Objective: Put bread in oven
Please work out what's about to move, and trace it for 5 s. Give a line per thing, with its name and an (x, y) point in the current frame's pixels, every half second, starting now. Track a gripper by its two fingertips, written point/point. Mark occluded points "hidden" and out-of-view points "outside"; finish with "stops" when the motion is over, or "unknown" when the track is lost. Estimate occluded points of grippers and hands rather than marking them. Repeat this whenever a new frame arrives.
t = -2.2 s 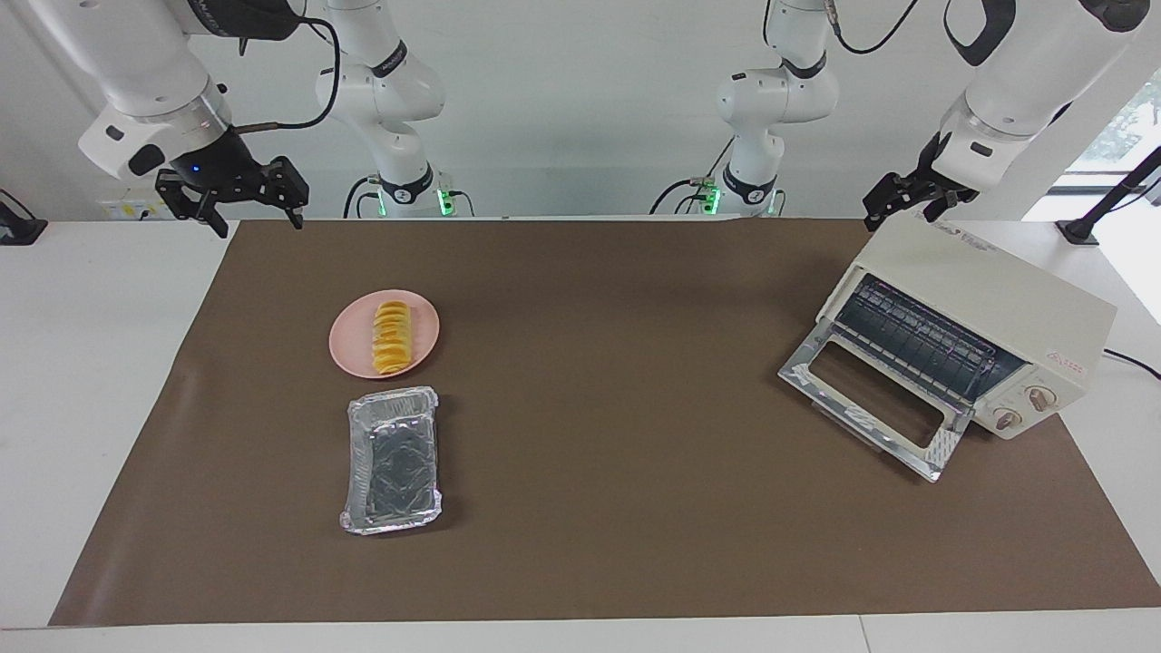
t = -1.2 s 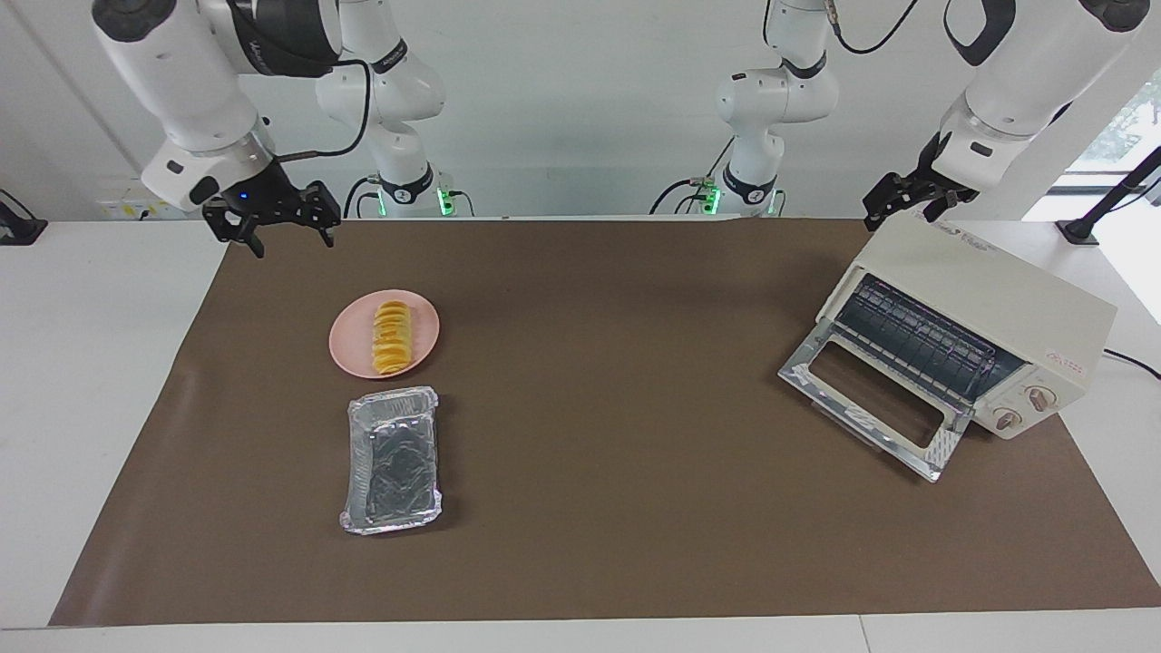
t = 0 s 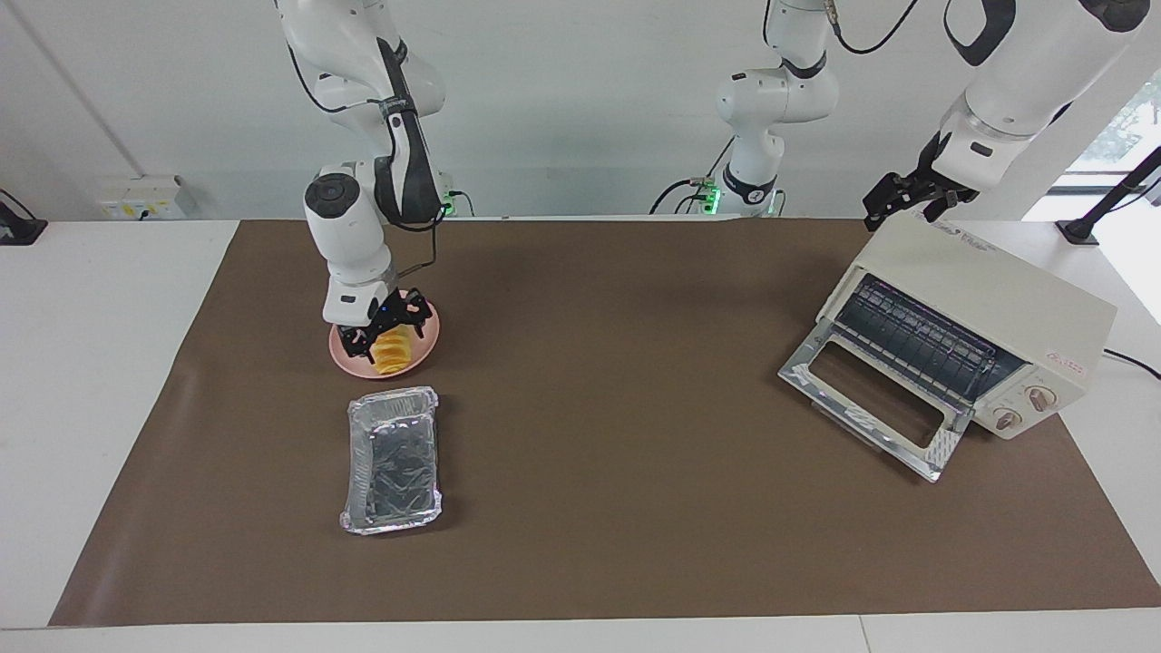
yellow ridged bread: (392, 337) (392, 337) (392, 337) (391, 331) (376, 328) (381, 397) (394, 453) (395, 472) stops
robot's right gripper: (372, 360)/(417, 337) (365, 366)/(409, 344) (380, 361)/(396, 354) (384, 353)/(391, 350) (366, 349)/(373, 346) (364, 416)/(372, 414) (383, 477)/(391, 474) (383, 492)/(397, 487) (349, 485)/(406, 466) (318, 485)/(377, 466) (321, 488)/(366, 472)

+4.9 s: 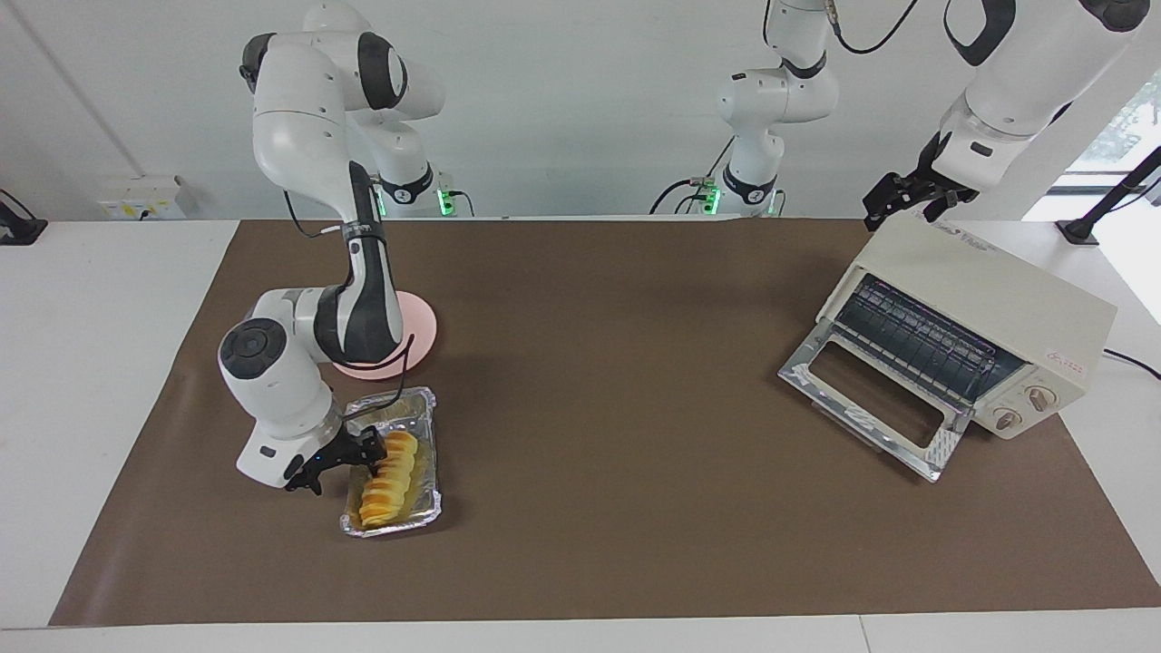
yellow ridged bread: (390, 479) (392, 479) (392, 472) (464, 428) (575, 400) (620, 396) (633, 388) stops
aluminium foil tray: (392, 461) (394, 461) (395, 455) (471, 412) (584, 385) (628, 381) (639, 373) stops
robot's left gripper: (873, 226)/(929, 217) (873, 226)/(929, 217) (873, 226)/(929, 217) (873, 226)/(929, 217) (873, 226)/(929, 217) (873, 226)/(929, 217) (869, 225)/(925, 217) (868, 226)/(924, 218) (817, 253)/(880, 254) (616, 333)/(675, 336) (576, 375)/(626, 373)
robot's right gripper: (318, 490)/(372, 472) (349, 479)/(357, 476) (353, 473)/(354, 472) (414, 425)/(415, 425) (553, 383)/(554, 383) (585, 396)/(586, 396) (605, 379)/(606, 379) (581, 376)/(619, 374) (488, 380)/(543, 379) (332, 372)/(394, 359) (262, 274)/(328, 261)

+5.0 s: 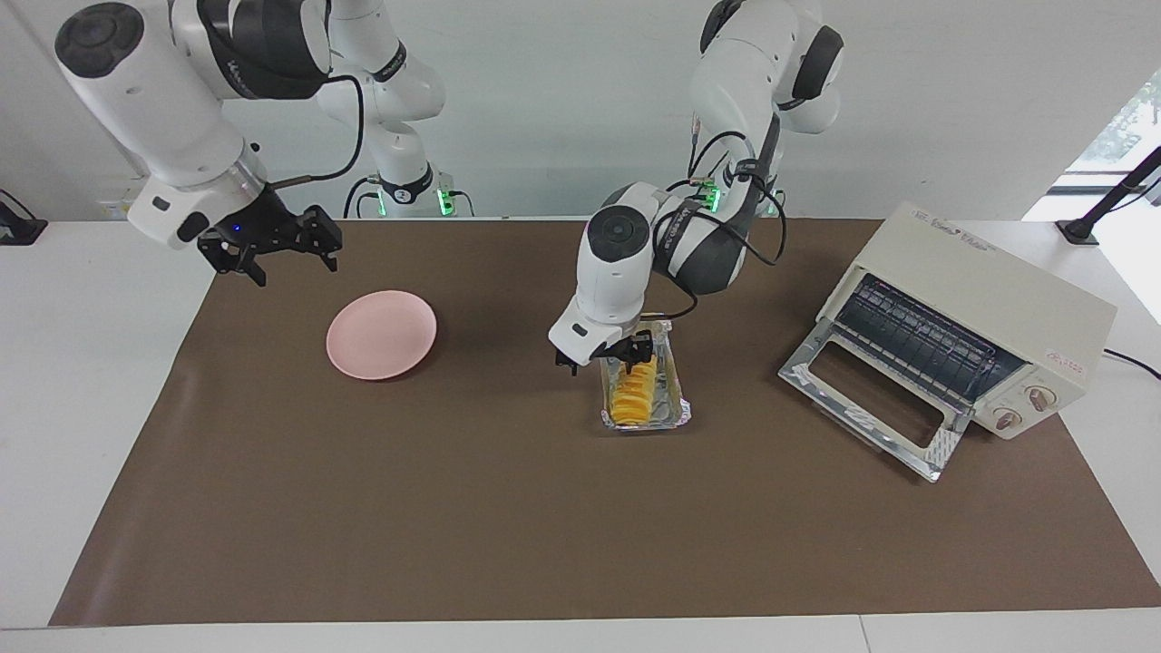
yellow ridged bread: (635, 386) (635, 386) (635, 386) (635, 386) (643, 386) (700, 385) (799, 382) (889, 377) (922, 363) (931, 355) (932, 354)
aluminium foil tray: (640, 372) (640, 372) (640, 372) (640, 372) (650, 373) (708, 375) (803, 374) (889, 368) (920, 356) (930, 350) (932, 348)
robot's left gripper: (576, 373)/(626, 372) (593, 372)/(614, 370) (594, 365)/(609, 364) (596, 366)/(602, 365) (601, 364)/(601, 364) (652, 349)/(652, 349) (801, 384)/(802, 384) (869, 378)/(869, 377) (882, 355)/(882, 355) (894, 345)/(895, 344) (899, 347)/(902, 344)
robot's right gripper: (264, 279)/(330, 266) (237, 242)/(305, 231) stops

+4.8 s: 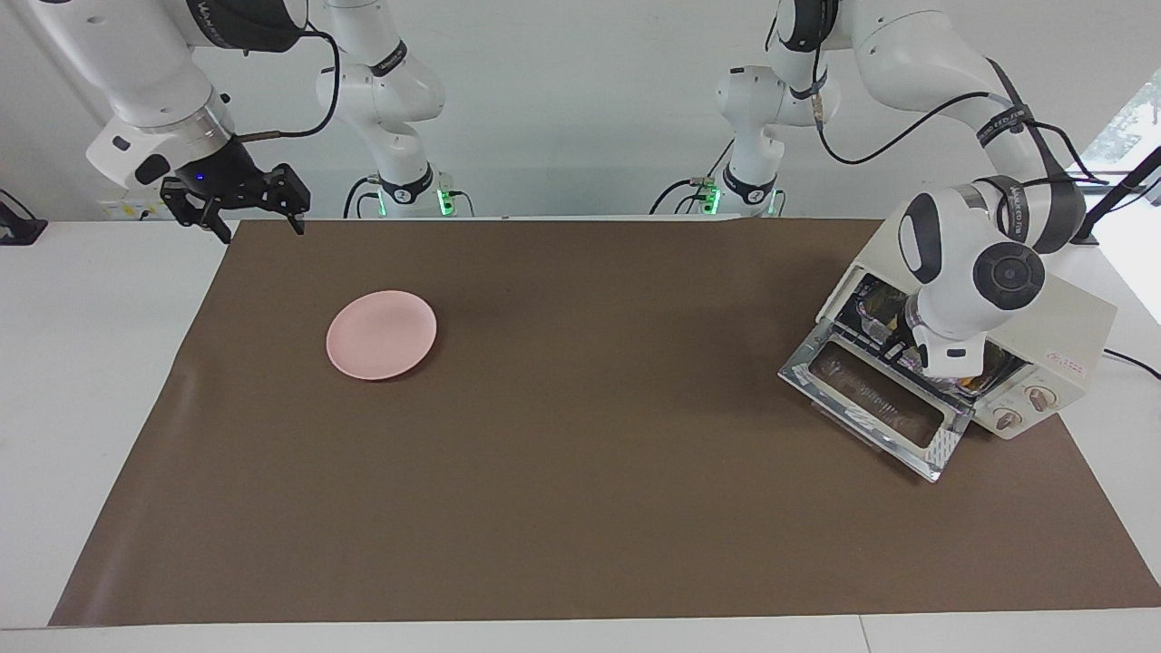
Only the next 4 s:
robot's left gripper: (896, 343)/(896, 343) (896, 362)/(917, 340) (913, 351)/(959, 320) (893, 233)/(952, 224) (880, 198)/(941, 196) (879, 210)/(940, 208) (878, 221)/(941, 220) (871, 228)/(933, 227) (866, 238)/(926, 236)

